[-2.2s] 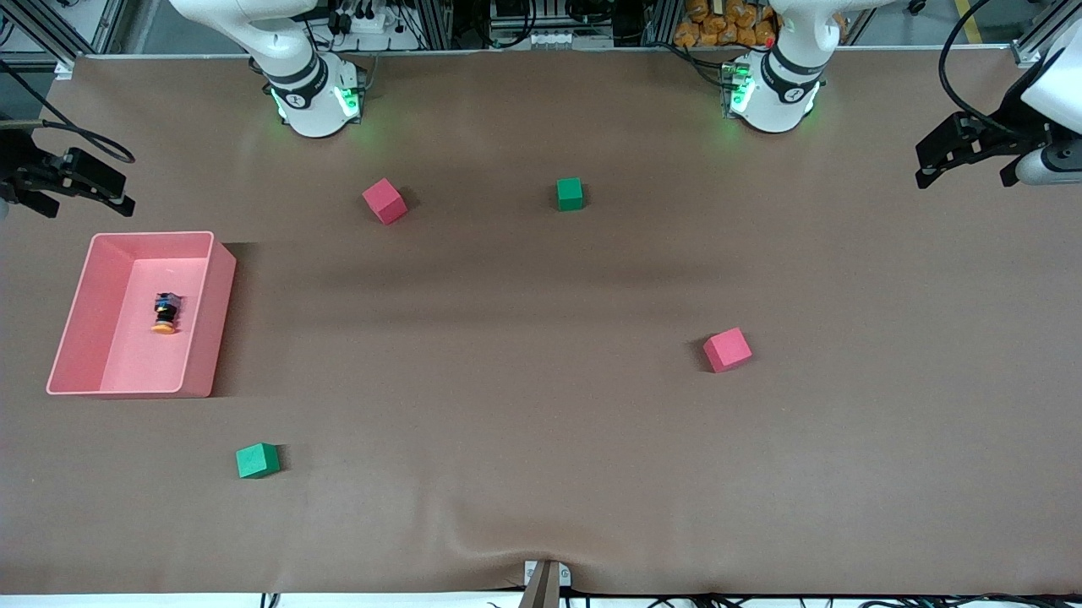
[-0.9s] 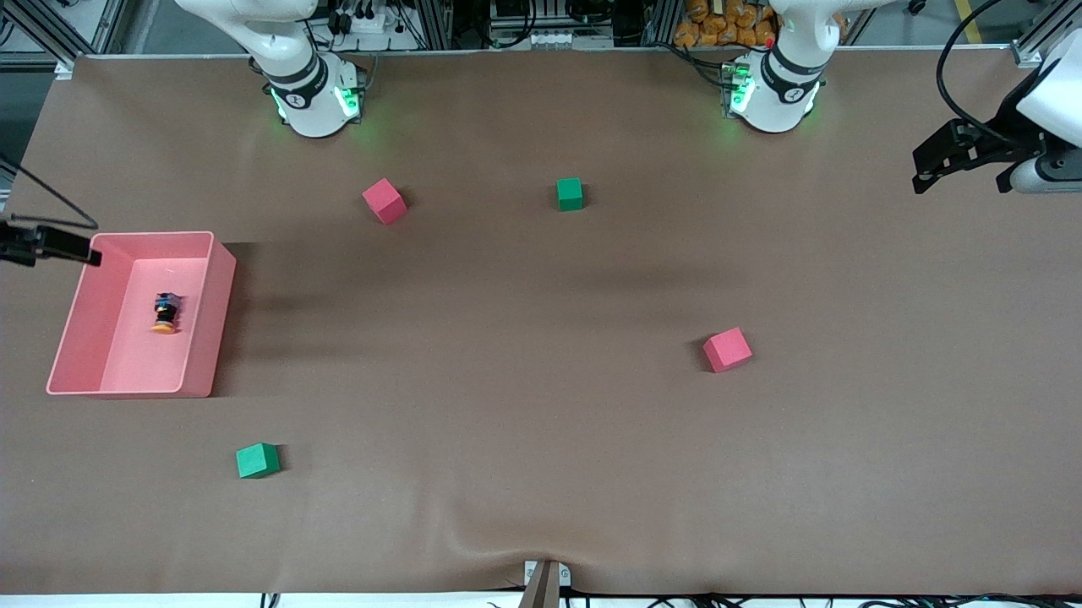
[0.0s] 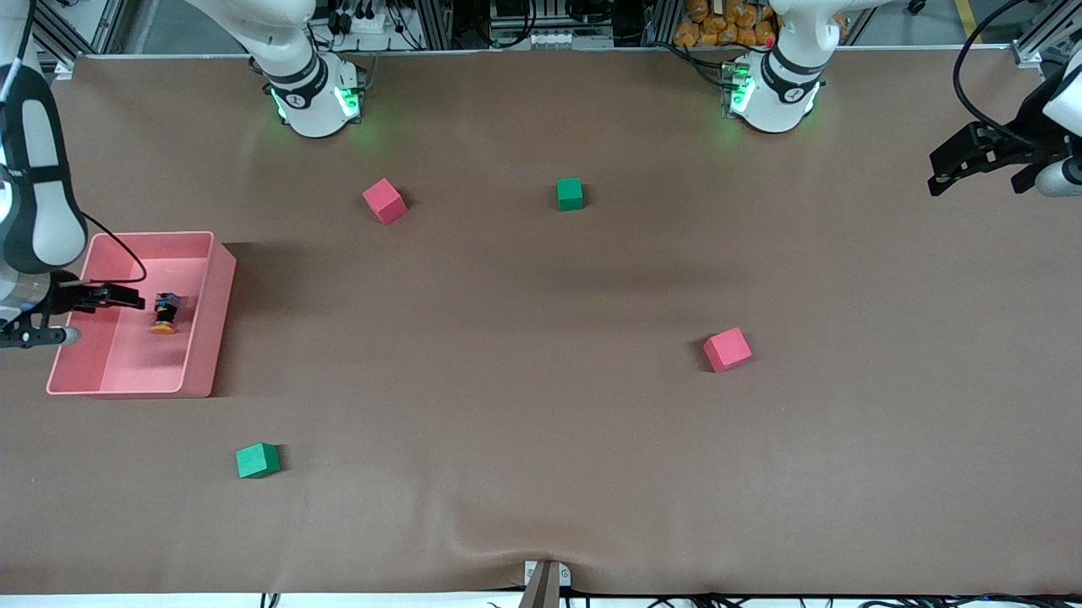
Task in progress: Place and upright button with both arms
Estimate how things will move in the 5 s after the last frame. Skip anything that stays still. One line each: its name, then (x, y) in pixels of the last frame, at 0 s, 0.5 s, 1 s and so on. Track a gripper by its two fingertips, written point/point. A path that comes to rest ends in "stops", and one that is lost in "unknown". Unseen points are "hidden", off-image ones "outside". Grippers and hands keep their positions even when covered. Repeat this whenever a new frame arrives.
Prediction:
black push button with orange cap: (166, 312) (165, 313) (154, 315) (144, 318) (157, 324) (191, 334) (337, 333) (467, 324) hidden hidden hidden
robot's right gripper: (93, 307)/(139, 304) (131, 310)/(173, 308) (151, 315)/(181, 313) (154, 318)/(168, 317) (116, 322)/(130, 320) (182, 336)/(199, 335) (354, 326)/(372, 326) (463, 328)/(481, 326) (538, 313)/(554, 310) (556, 304)/(571, 301) (549, 310)/(585, 302)

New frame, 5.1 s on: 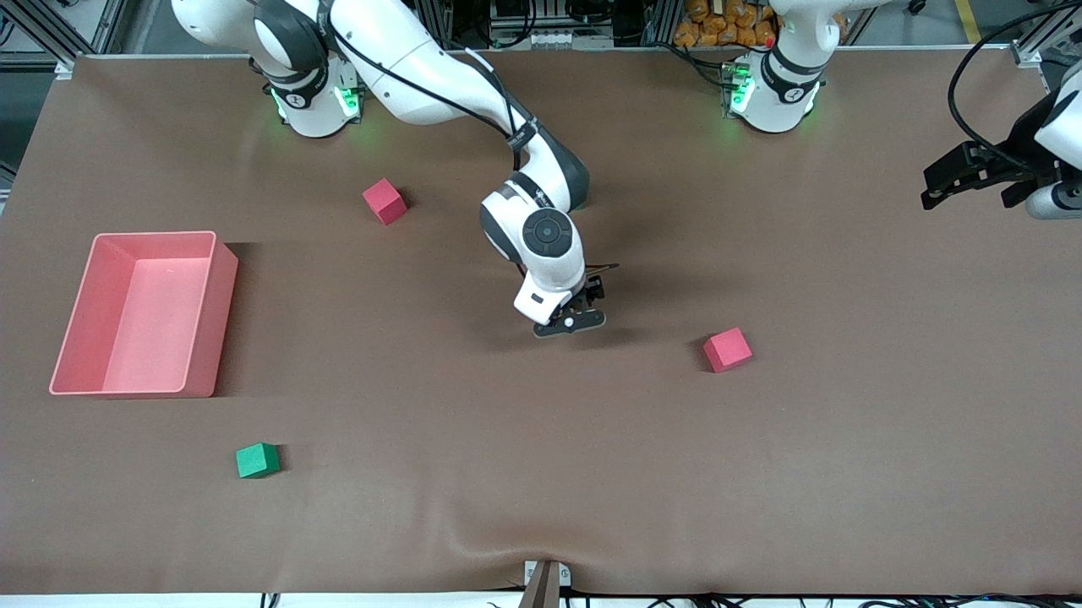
robot's left gripper: (927, 204)/(1002, 201) (910, 207)/(984, 205) (821, 215)/(889, 221) (672, 227)/(731, 236) (603, 251)/(654, 259) (566, 264)/(613, 268) (547, 282)/(592, 280) (542, 291)/(585, 287) (546, 292)/(587, 288) stops
robot's right gripper: (547, 312)/(587, 304) (506, 351)/(554, 347) (377, 358)/(432, 367) (175, 318)/(232, 330) (30, 231)/(97, 231) (39, 190)/(105, 196) (77, 222)/(144, 227) (67, 223)/(138, 229) (63, 223)/(135, 228) (58, 223)/(130, 228) (54, 221)/(125, 227)

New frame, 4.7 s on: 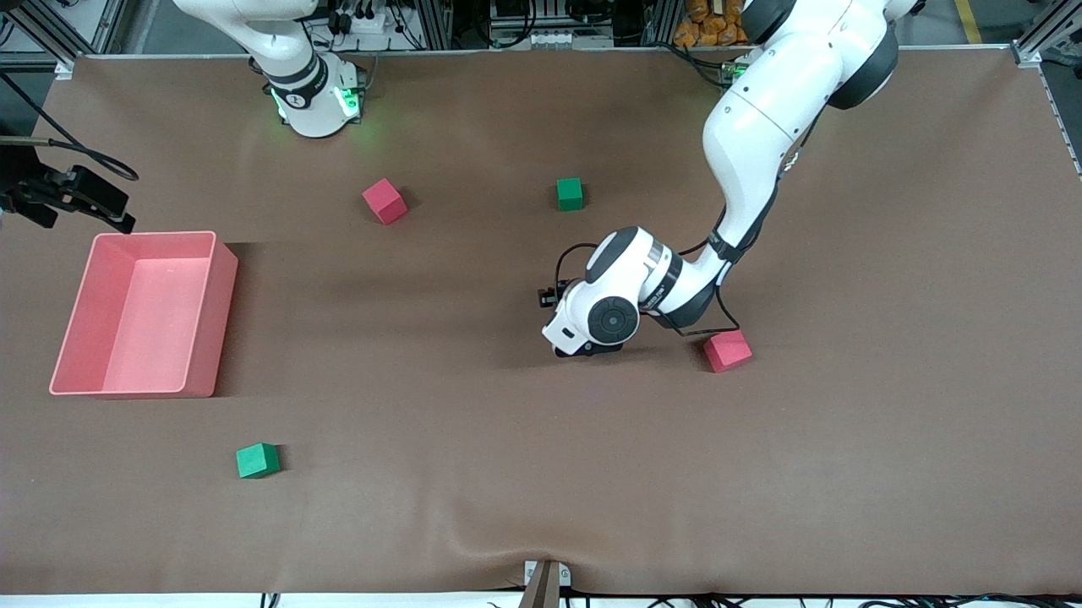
black push button with orange cap: hidden hidden hidden hidden hidden (499, 311) (503, 317) (513, 326) stops
robot's left gripper: (550, 292)/(584, 288) (555, 294)/(580, 291) (558, 294)/(573, 292) (533, 304)/(548, 301) (499, 312)/(515, 308) (487, 312)/(502, 308) (494, 323)/(510, 321) (510, 336)/(526, 335) (505, 337)/(521, 336) (509, 340)/(525, 339) (487, 324)/(529, 322)

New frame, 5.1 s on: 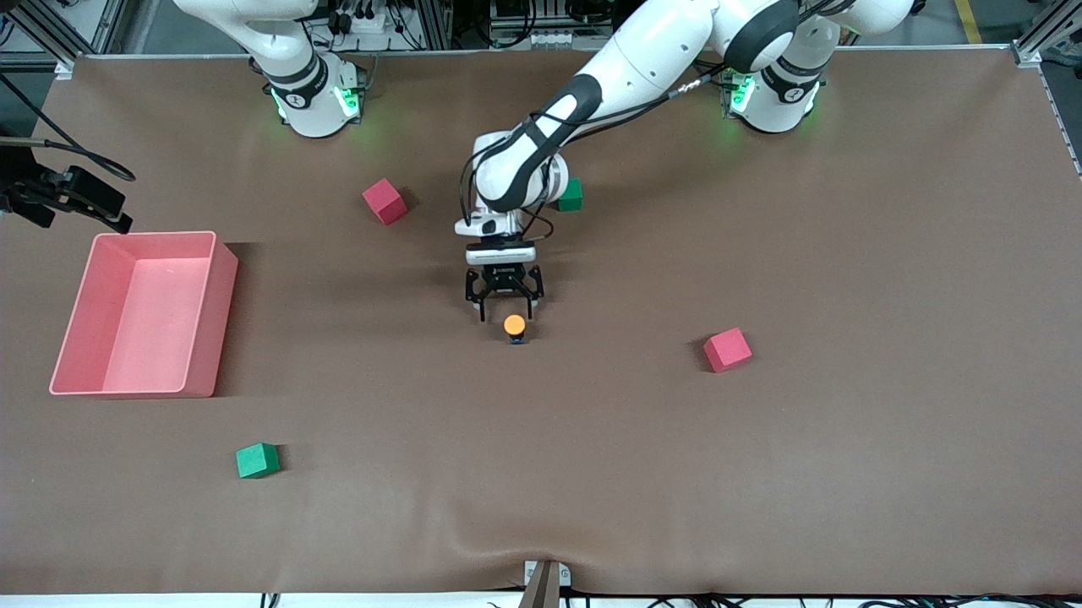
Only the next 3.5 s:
robot's left gripper: (485, 320)/(527, 317) (475, 266)/(515, 255) (471, 236)/(516, 220) (565, 226)/(622, 203) (731, 244)/(797, 226) (851, 229)/(926, 221) (897, 203)/(971, 200) (904, 201)/(978, 197)

